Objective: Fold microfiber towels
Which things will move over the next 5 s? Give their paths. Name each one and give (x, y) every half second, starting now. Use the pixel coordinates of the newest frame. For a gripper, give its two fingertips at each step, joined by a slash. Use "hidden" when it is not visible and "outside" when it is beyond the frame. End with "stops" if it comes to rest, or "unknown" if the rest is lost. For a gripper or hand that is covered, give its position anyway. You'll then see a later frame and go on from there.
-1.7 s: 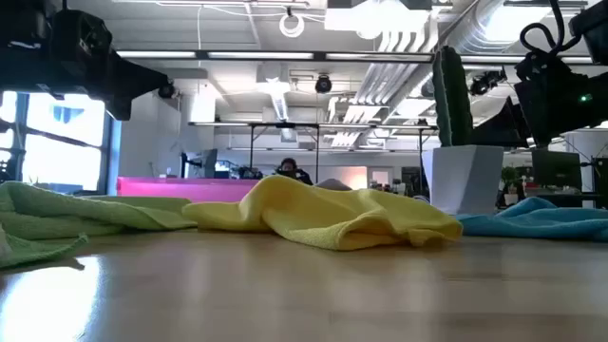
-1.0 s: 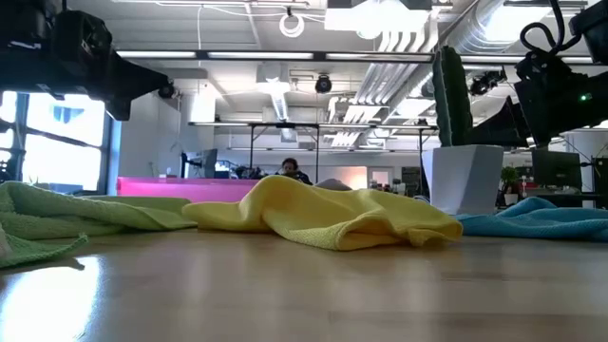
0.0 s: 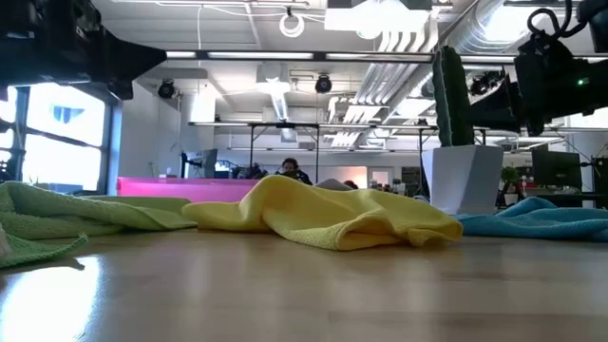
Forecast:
light green microfiber towel: (81, 212) (81, 212) (81, 212) (81, 212) (81, 212) (80, 212) (80, 211) (64, 212) (47, 213) stops
robot's left gripper: (166, 53)/(166, 53) (166, 44)/(164, 38) (178, 16)/(175, 6) (209, 37)/(205, 27) (212, 52)/(205, 39) (180, 119)/(169, 106) (124, 228)/(116, 230) (59, 236)/(48, 234) outside (9, 221)/(2, 213) (128, 74)/(115, 49)
robot's right gripper: (458, 113)/(462, 118) (455, 78)/(457, 84) (461, 38)/(461, 46) (429, 23)/(429, 29) (394, 62)/(396, 69) (394, 95)/(393, 109) (407, 143)/(407, 151) (473, 205)/(471, 207) (559, 238)/(556, 234) (550, 188)/(549, 183) (479, 111)/(473, 124)

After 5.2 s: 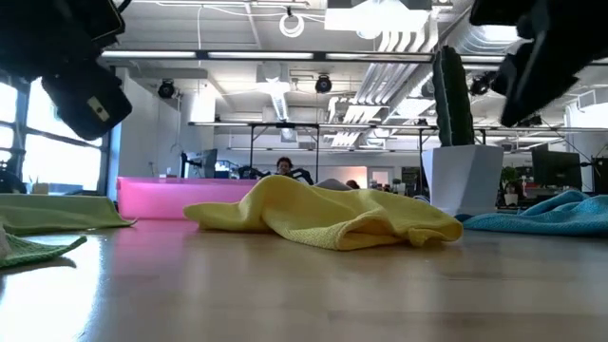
yellow microfiber towel: (321, 215) (321, 215) (321, 215) (321, 215) (320, 215) (320, 215) (315, 214) (309, 213) (312, 204) (314, 168) (301, 132)
robot's left gripper: (108, 82)/(89, 56) outside outside outside outside (77, 8)/outside (105, 20)/(88, 11) (136, 33)/(124, 26) (167, 24)/(158, 18) (237, 47)/(234, 45) (287, 44)/(293, 42)
robot's right gripper: (524, 110)/(509, 128) outside outside (494, 146)/(486, 146) (451, 209)/(449, 207) (443, 240)/(441, 229) (429, 222)/(429, 212) (421, 219)/(421, 218) (382, 131)/(382, 131) (333, 21)/(333, 21) outside

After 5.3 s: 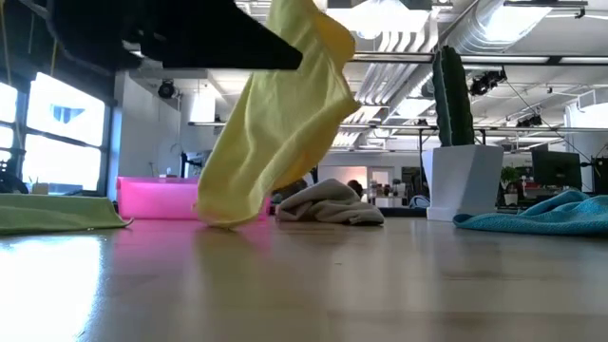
yellow microfiber towel: (280, 109) (293, 115) (274, 116) (280, 120) (287, 124) (283, 125) (282, 126) (286, 133) (288, 137) (287, 136) (283, 147)
robot's left gripper: (296, 58)/(299, 63) (273, 44)/(287, 53) (273, 40)/(292, 46) (271, 59)/(290, 64) (266, 68)/(285, 72) (267, 78)/(286, 82) (263, 126)/(281, 127) (264, 154)/(266, 155) (256, 82)/(256, 82) (217, 17)/(217, 17) (188, 98)/(188, 98)
robot's right gripper: outside outside outside outside outside outside outside (297, 3)/(297, 3) (339, 20)/(339, 20) (368, 22)/(368, 22) (366, 147)/(366, 147)

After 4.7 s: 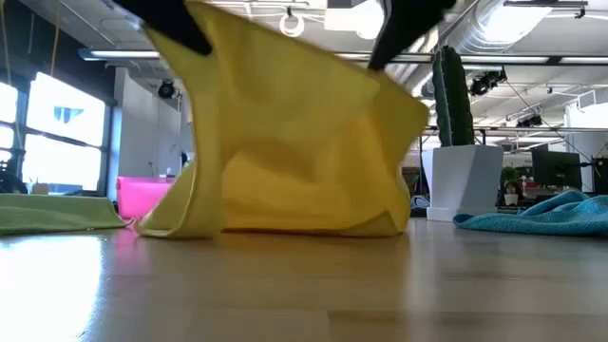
yellow microfiber towel: (287, 136) (280, 155) (274, 175) (270, 186) (270, 186) (270, 186) (268, 175) (292, 122) (313, 101) (307, 95) (313, 147)
robot's left gripper: (205, 52)/(205, 52) (192, 106)/(192, 106) (210, 121)/(210, 121) (214, 125)/(214, 125) (213, 125)/(213, 125) (213, 123)/(213, 123) (210, 88)/(210, 88) (208, 0)/(208, 0) outside outside (149, 88)/(149, 88)
robot's right gripper: (369, 79)/(369, 79) (373, 170)/(373, 170) (408, 186)/(403, 186) (401, 214)/(406, 207) (386, 234)/(398, 221) (402, 240)/(407, 233) (421, 215)/(421, 215) (418, 57)/(418, 57) outside (405, 24)/(405, 24) (520, 104)/(520, 104)

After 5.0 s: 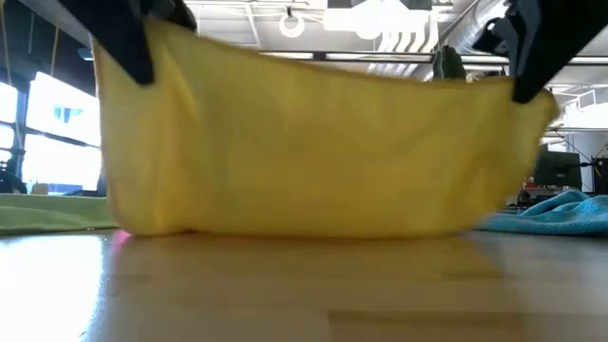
yellow microfiber towel: (313, 147) (294, 158) (286, 195) (282, 207) (281, 213) (283, 218) (288, 219) (290, 219) (292, 223) stops
robot's left gripper: (149, 88)/(149, 88) (29, 121)/(29, 121) (106, 177)/(106, 177) (141, 179)/(141, 179) (156, 188)/(156, 188) (154, 210)/(154, 210) (155, 206)/(155, 206) (167, 202)/(167, 203) (147, 185)/(136, 196) (160, 198)/(139, 209) (142, 226)/(123, 236)
robot's right gripper: (520, 104)/(520, 104) outside (514, 164)/(514, 164) (441, 170)/(441, 170) (426, 179)/(426, 179) (430, 210)/(430, 210) (439, 207)/(439, 207) (426, 207)/(425, 206) (441, 184)/(433, 178) (467, 184)/(466, 183) (487, 206)/(497, 221)

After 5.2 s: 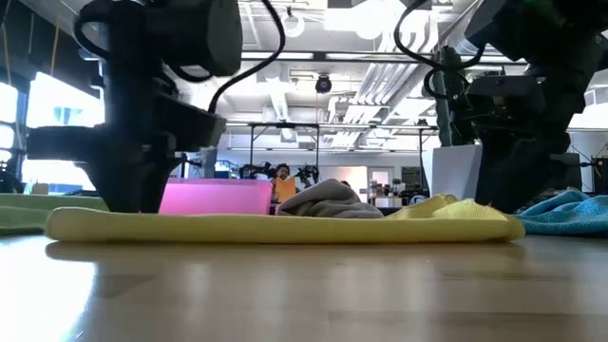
yellow microfiber towel: (289, 225) (277, 227) (278, 227) (304, 227) (385, 211) (374, 206) (360, 201) (335, 200) (317, 205) (313, 215) (309, 222)
robot's left gripper: (136, 226)/(117, 235) (131, 229)/(110, 237) (139, 228)/(121, 237) (150, 199)/(135, 203) (164, 152)/(152, 149) (141, 143)/(120, 138) (110, 122)/(81, 121) (107, 117)/(80, 119) (110, 116)/(83, 119) (109, 117)/(82, 120) (150, 91)/(127, 90)
robot's right gripper: (476, 204)/(490, 220) (461, 232)/(478, 244) (466, 238)/(468, 239) (489, 237)/(489, 237) (501, 160)/(501, 160) (454, 152)/(454, 152) (359, 131)/(359, 131) (305, 154)/(305, 154) (270, 166)/(271, 166) (261, 161)/(274, 170) (360, 159)/(350, 159)

